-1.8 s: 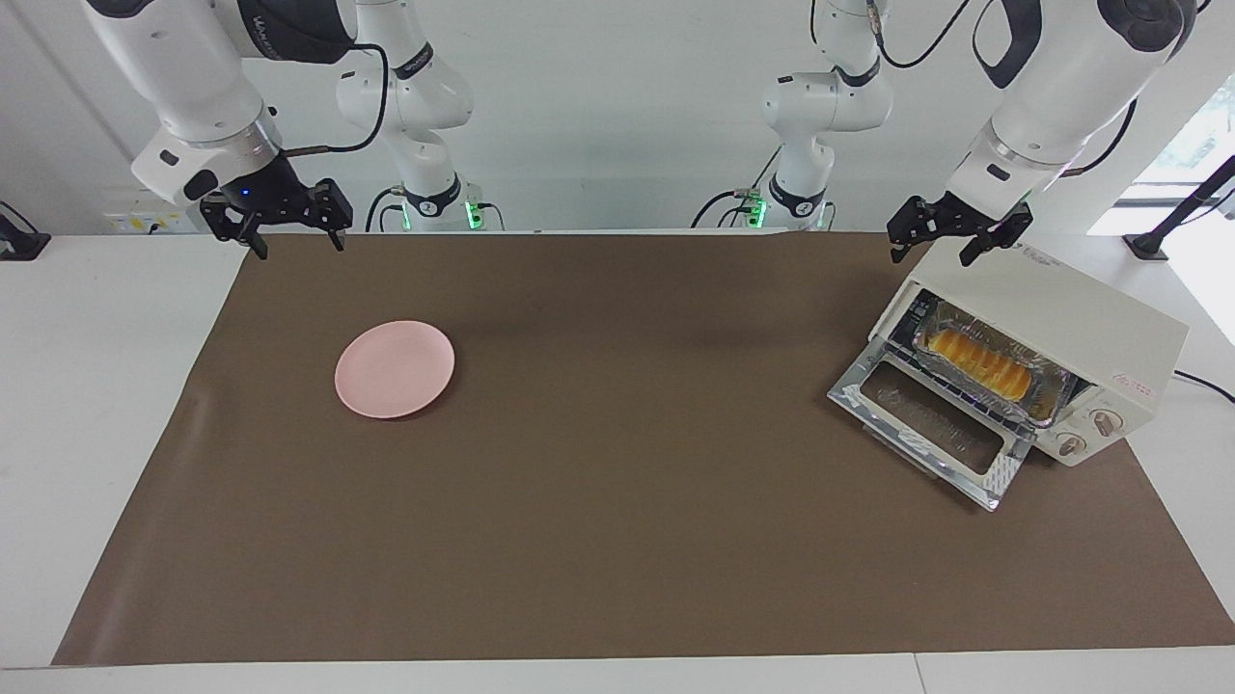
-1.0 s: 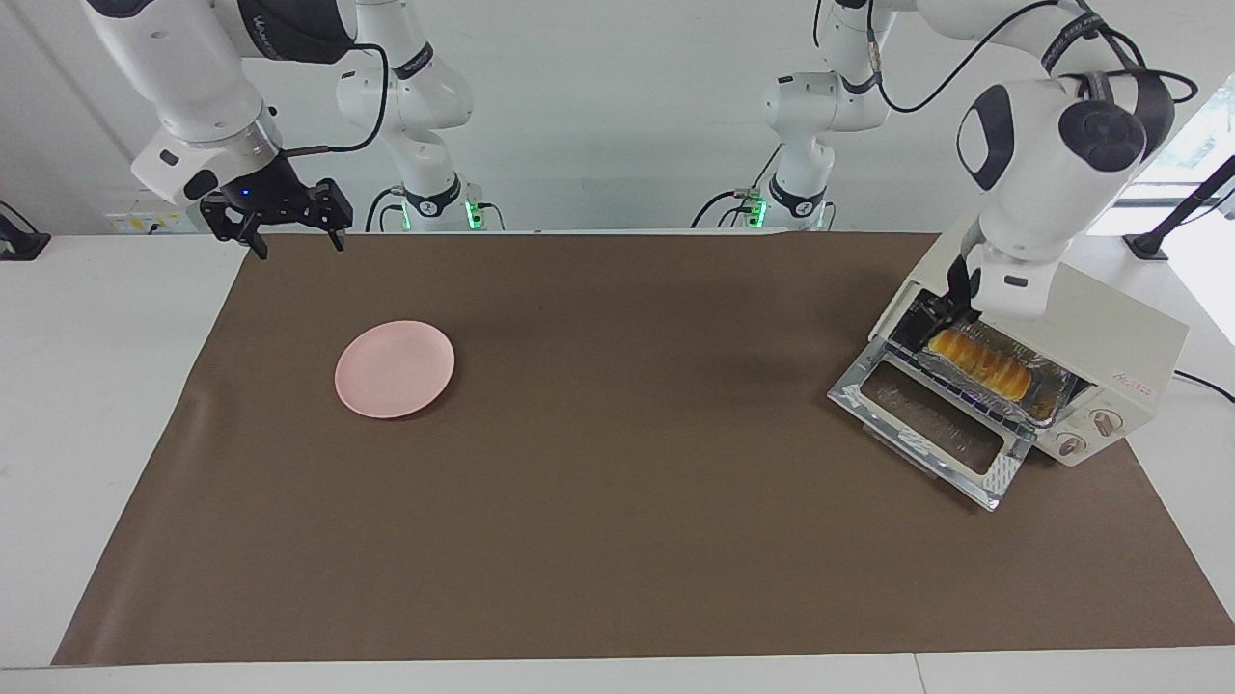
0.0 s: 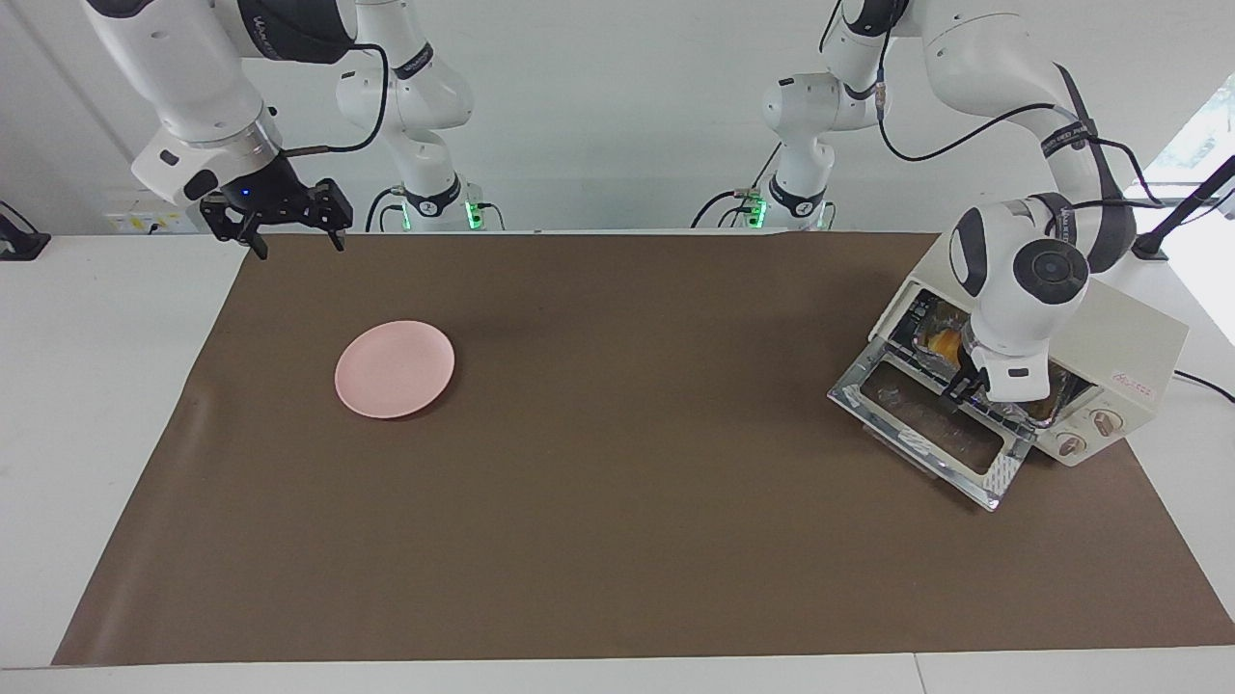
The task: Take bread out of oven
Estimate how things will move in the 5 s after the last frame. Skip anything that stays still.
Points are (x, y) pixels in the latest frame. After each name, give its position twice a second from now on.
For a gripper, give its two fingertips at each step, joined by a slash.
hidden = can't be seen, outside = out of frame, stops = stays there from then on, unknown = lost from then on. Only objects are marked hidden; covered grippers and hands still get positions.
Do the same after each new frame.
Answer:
foil tray: (984, 366) (972, 377) (862, 386) (687, 357) (613, 372) (585, 395) stops
golden ridged bread loaf: (978, 362) (962, 378) (852, 385) (676, 359) (601, 374) (581, 397) stops
robot's left gripper: (954, 406)/(982, 374) (950, 398)/(951, 397) (813, 400)/(814, 399) (638, 355)/(639, 355) (555, 374)/(556, 374) (551, 392)/(573, 385) (688, 361)/(734, 333) (902, 324)/(959, 313) (911, 257)/(970, 253) stops
robot's right gripper: (266, 253)/(338, 246) (267, 253)/(339, 246) (267, 253)/(339, 246) (259, 252)/(330, 246) (256, 252)/(327, 246) (253, 252)/(324, 246) (266, 254)/(337, 247) (373, 293)/(439, 275) (494, 392)/(546, 365) (529, 441)/(576, 413) (548, 441)/(566, 428)

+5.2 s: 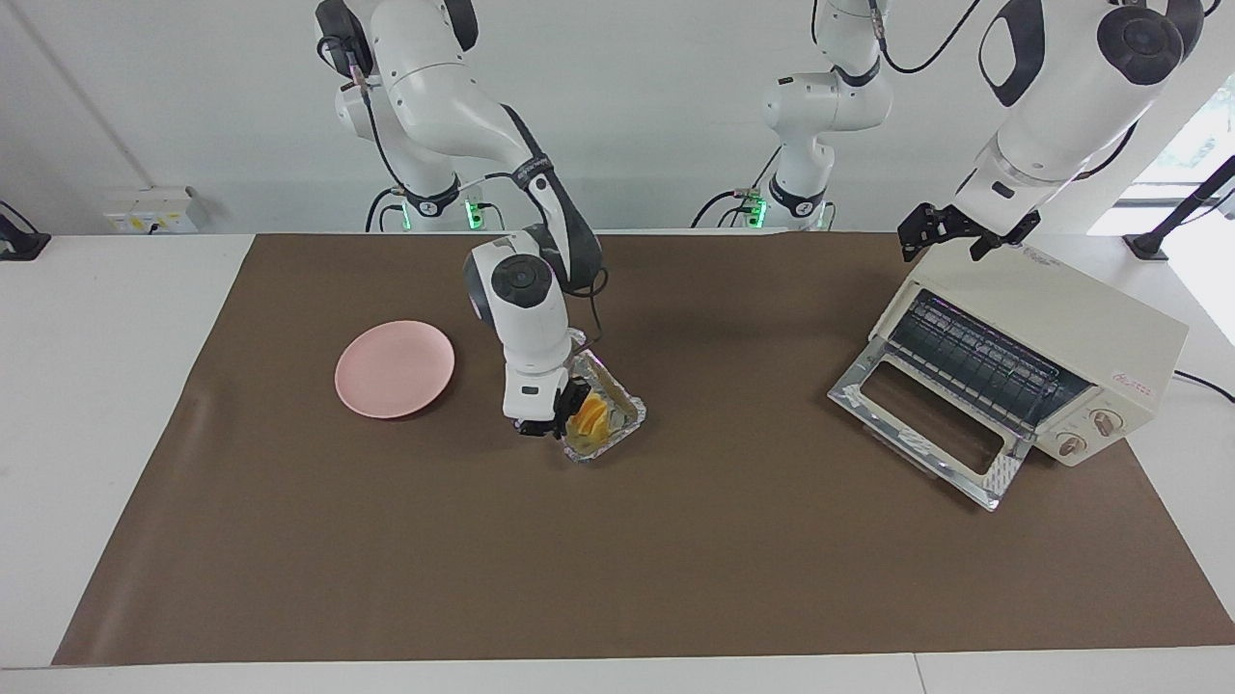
foil tray: (579, 393) (558, 397) (442, 447) (399, 473) (390, 482) stops
golden ridged bread loaf: (575, 397) (554, 401) (447, 451) (408, 476) (399, 484) (399, 484) (399, 484) (398, 482) (396, 477) (382, 428) (394, 361)
robot's right gripper: (554, 437)/(560, 433) (531, 433)/(532, 433) (398, 481)/(399, 481) (352, 507)/(353, 507) (329, 504)/(360, 501) (337, 486)/(400, 478) (359, 495)/(418, 489) (372, 499)/(413, 498) (388, 497)/(396, 497) (373, 446)/(379, 446) (381, 355)/(388, 355)

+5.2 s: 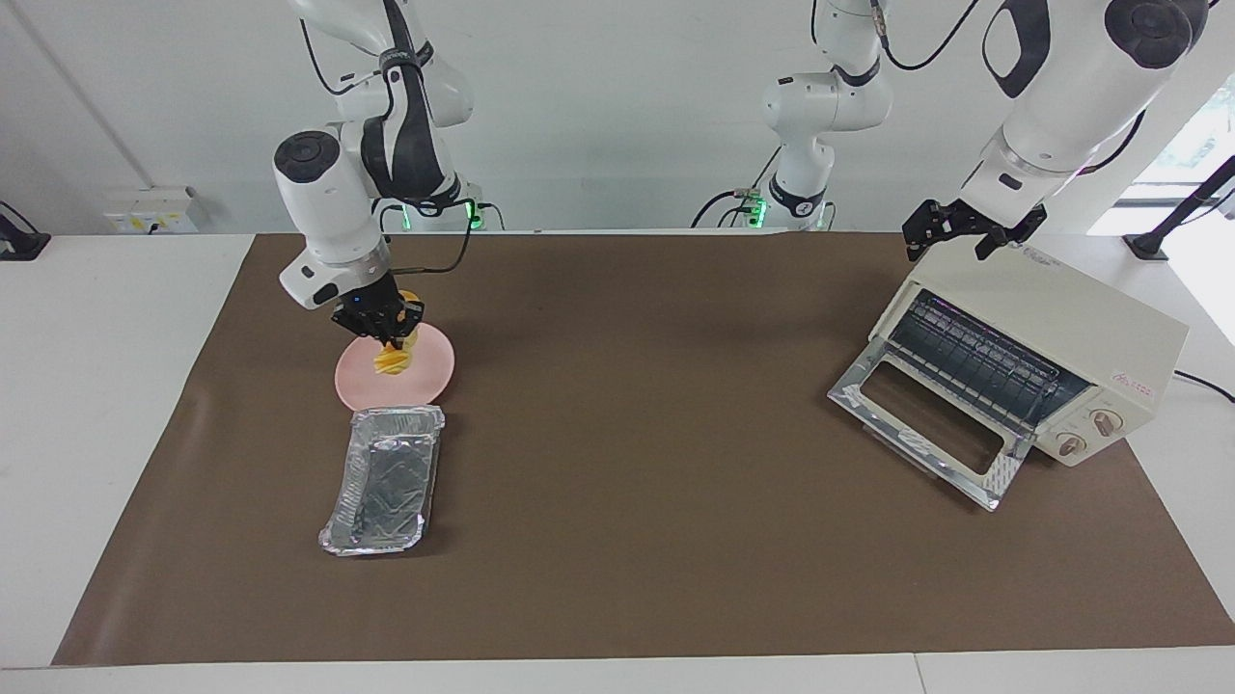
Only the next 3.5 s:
golden ridged bread loaf: (399, 335) (403, 348) (405, 354) stops
robot's right gripper: (391, 349)/(397, 349) (399, 361)/(404, 361) (390, 367)/(404, 367) (340, 339)/(397, 339) (296, 284)/(364, 275) (268, 242)/(337, 233) (261, 249)/(331, 240) (260, 249)/(330, 240)

